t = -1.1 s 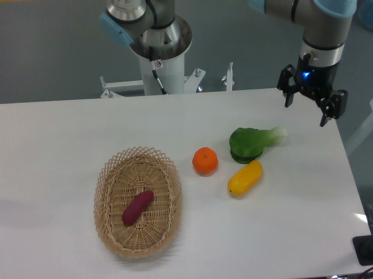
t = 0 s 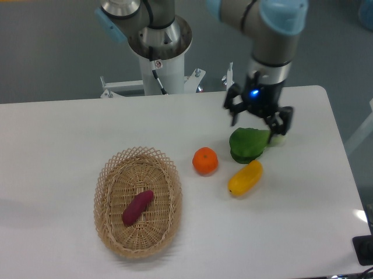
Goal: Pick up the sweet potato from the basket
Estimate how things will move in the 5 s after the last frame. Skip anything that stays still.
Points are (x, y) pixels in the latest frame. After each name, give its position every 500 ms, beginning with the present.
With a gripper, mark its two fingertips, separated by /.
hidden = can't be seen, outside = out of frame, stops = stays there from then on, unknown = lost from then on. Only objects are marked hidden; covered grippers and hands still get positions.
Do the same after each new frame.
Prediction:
purple sweet potato: (138, 208) (138, 208) (138, 208) (138, 208) (138, 208) (138, 208) (137, 207) (145, 206) (186, 196) (248, 177) (297, 154)
gripper: (270, 139)/(236, 124) (203, 168)/(170, 155) (165, 199)/(136, 184) (151, 205)/(124, 188) (152, 209)/(125, 193) (149, 211)/(124, 194) (142, 207)/(134, 202) (142, 207)/(135, 203) (186, 196)/(178, 193) (255, 175)/(246, 172) (308, 149)/(299, 146)

